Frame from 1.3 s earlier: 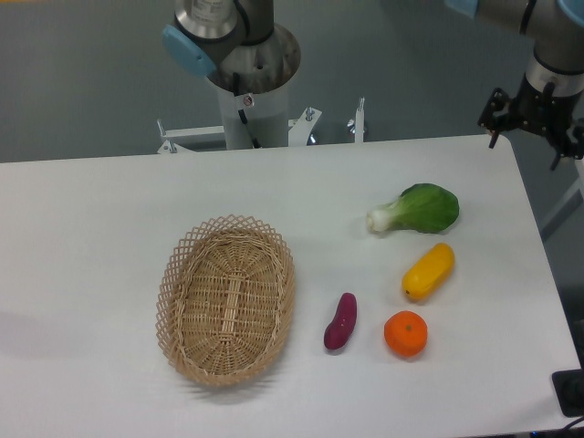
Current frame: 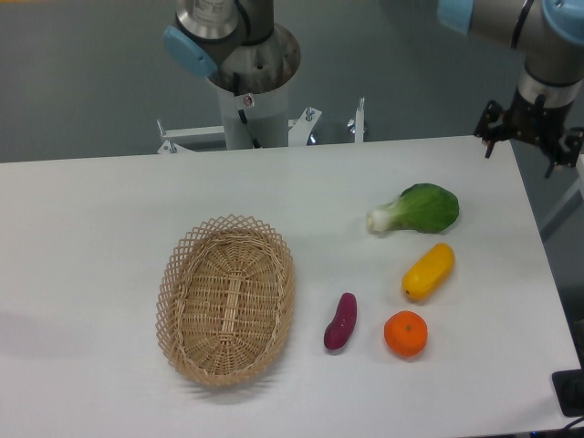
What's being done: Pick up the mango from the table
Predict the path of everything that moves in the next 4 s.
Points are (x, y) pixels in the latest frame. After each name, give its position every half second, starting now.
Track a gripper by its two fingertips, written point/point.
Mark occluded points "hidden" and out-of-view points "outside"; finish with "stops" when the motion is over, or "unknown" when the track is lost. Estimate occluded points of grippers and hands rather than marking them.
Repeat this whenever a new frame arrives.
yellow mango: (428, 271) (428, 271) (428, 271) (428, 271) (427, 271) (425, 272) (433, 263) (458, 238) (484, 213)
gripper: (545, 171)/(491, 154) (516, 221)/(466, 202) (466, 256)/(422, 231) (456, 265)/(413, 241) (449, 276)/(407, 251) (446, 273)/(412, 253) (444, 271)/(420, 257) (476, 258)/(449, 244) (504, 215)/(475, 200)

